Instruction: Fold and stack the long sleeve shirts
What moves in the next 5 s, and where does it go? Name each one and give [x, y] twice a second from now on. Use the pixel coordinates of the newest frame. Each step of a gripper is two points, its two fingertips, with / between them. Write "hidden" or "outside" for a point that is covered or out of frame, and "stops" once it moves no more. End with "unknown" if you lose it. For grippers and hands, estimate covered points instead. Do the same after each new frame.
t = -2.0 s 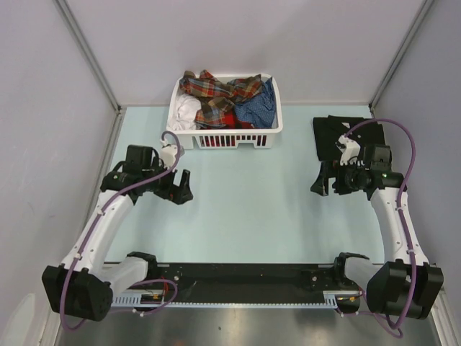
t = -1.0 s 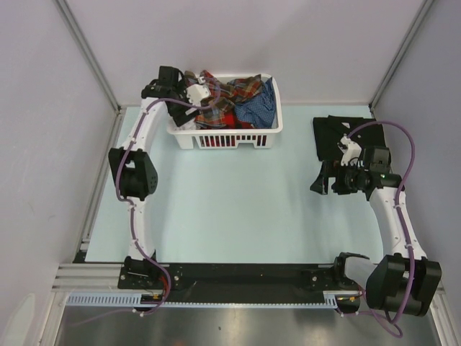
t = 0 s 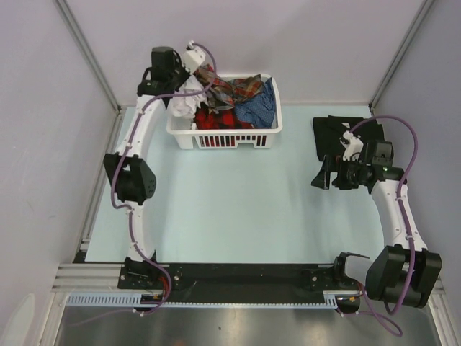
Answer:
white long sleeve shirt: [187, 99] [202, 103] [236, 179] [246, 200] [245, 200] [242, 195] [237, 192] [231, 189] [221, 170] stops
brown plaid shirt: [226, 89] [218, 93] stops
robot's left gripper: [177, 73]/[177, 73] [176, 45]/[176, 46] [197, 177]/[207, 196] [202, 215]/[205, 232] [203, 202]/[207, 224] [212, 168]/[219, 193] [241, 147]/[249, 170] [242, 152]/[243, 153] [203, 80]/[203, 80] [183, 55]/[183, 55] [165, 58]/[165, 58]
robot's right gripper: [313, 183]/[332, 183] [314, 167]/[332, 167] [304, 177]/[321, 173] [278, 204]/[291, 192] [296, 212]/[296, 212] [294, 155]/[294, 155] [253, 137]/[253, 137] [233, 141]/[233, 141] [273, 126]/[287, 115] [223, 173]/[235, 154] [188, 163]/[204, 148]

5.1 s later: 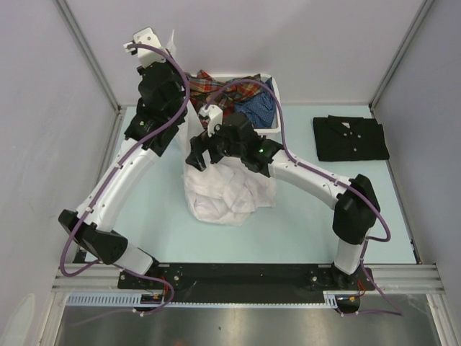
white long sleeve shirt: [218, 172] [217, 172] [216, 171] [223, 174] [246, 174] [262, 170] [267, 157] [259, 193] [259, 220] [255, 211] [252, 193]
robot's left gripper: [165, 58]/[165, 58] [153, 59]/[153, 59] [153, 63]/[153, 63] [149, 79]/[149, 79] [230, 177]/[232, 193] [210, 164]/[215, 190] [219, 157]/[219, 157] [219, 215]/[215, 240] [232, 189]/[231, 210] [221, 201]/[221, 201] [205, 194]/[204, 194]
robot's right gripper: [187, 162]/[203, 147] [174, 173]/[186, 163] [178, 156]/[180, 154] [223, 142]/[223, 142] [278, 114]/[278, 114] [298, 144]/[298, 144] [324, 110]/[324, 110] [332, 146]/[332, 146] [334, 162]/[334, 162] [333, 165]/[333, 165] [345, 153]/[345, 153]

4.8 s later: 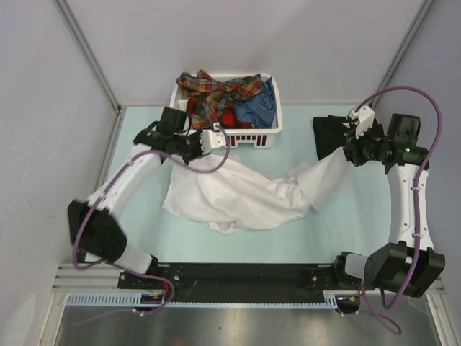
white long sleeve shirt: [247, 192] [262, 197] [260, 195] [258, 192] [263, 195] [261, 204] [260, 204] [250, 202] [250, 198] [253, 195] [255, 178]
robot's left gripper: [206, 156]/[206, 156] [190, 215]/[185, 238] [204, 189]/[206, 207] [207, 196]/[207, 196] [194, 216]/[191, 225] [187, 201]/[185, 226] [191, 218]/[191, 218] [183, 184]/[187, 201] [201, 237]/[196, 253] [202, 233]/[202, 233] [186, 144]/[186, 144]
robot's right gripper: [341, 152]/[341, 152] [337, 182]/[337, 182] [335, 191]/[335, 191] [335, 188]/[335, 188] [344, 178]/[344, 178] [335, 201]/[335, 201] [337, 199]/[337, 199] [337, 190]/[337, 190] [337, 185]/[337, 185] [337, 184]/[337, 184] [355, 129]/[355, 129]

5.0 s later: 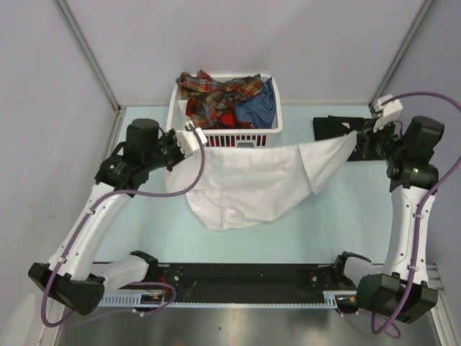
white long sleeve shirt: [255, 179] [268, 145] [288, 128] [274, 124] [266, 173] [257, 224] [251, 228] [249, 223] stops
robot's left gripper: [187, 148]/[187, 148] [176, 108]/[176, 108] [158, 88]/[158, 88] [70, 61]/[70, 61] [109, 64]/[109, 64] [184, 171]/[184, 171] [184, 163]/[184, 163] [181, 159]/[181, 159] stops
robot's right gripper: [354, 135]/[354, 135] [382, 82]/[382, 82] [427, 59]/[427, 59] outside outside [321, 148]/[321, 148] [305, 148]/[305, 148] [319, 156]/[333, 146] [346, 205]/[362, 199] [355, 217]/[360, 215] [363, 153]/[363, 153]

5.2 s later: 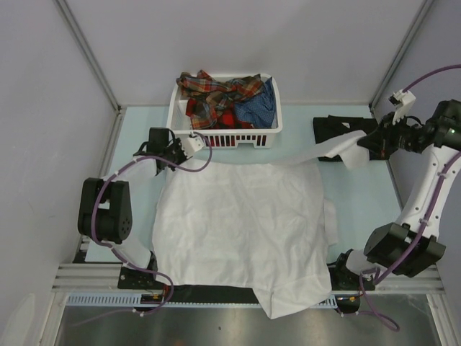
white long sleeve shirt: [247, 223] [246, 227] [245, 234] [244, 239] stops
robot's left gripper: [183, 158]/[183, 158] [180, 152]/[180, 152] [177, 170]/[177, 170] [176, 194]/[176, 200] [178, 175]/[184, 200] [241, 188]/[244, 218] [271, 206]/[267, 226] [274, 207]/[274, 207] [239, 189]/[239, 189] [198, 187]/[198, 187] [191, 190]/[191, 190]
robot's right gripper: [359, 142]/[359, 142] [350, 149]/[350, 149] [340, 169]/[340, 169] [328, 197]/[328, 197] [320, 185]/[320, 185] [282, 185]/[282, 185] [273, 191]/[273, 191] [270, 199]/[276, 196] [294, 178]/[304, 175] [301, 199]/[309, 198] [306, 203]/[313, 202]

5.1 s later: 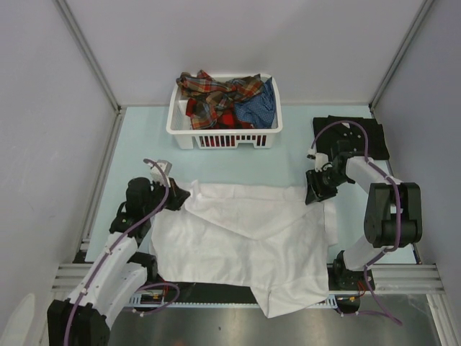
white long sleeve shirt: [243, 239] [243, 239] [243, 239] [243, 239] [243, 239] [243, 239] [242, 238] [241, 236] [241, 236] [241, 236] [241, 226]
robot's left gripper: [189, 192]/[189, 192] [161, 184]/[172, 185] [168, 179]/[177, 186] [155, 184]/[156, 185] [160, 173]/[168, 175] [166, 179]/[169, 179] [166, 179]/[166, 179] [152, 177]/[161, 178] [163, 175]/[170, 182] [166, 181]/[167, 182] [163, 160]/[163, 160]
robot's right gripper: [306, 203]/[313, 202] [311, 190]/[319, 187] [312, 189]/[319, 184] [316, 194]/[316, 194] [316, 193]/[316, 193] [316, 193]/[316, 193] [317, 193]/[317, 193] [315, 188]/[318, 186] [313, 184]/[321, 178] [314, 191]/[314, 191] [309, 164]/[309, 164]

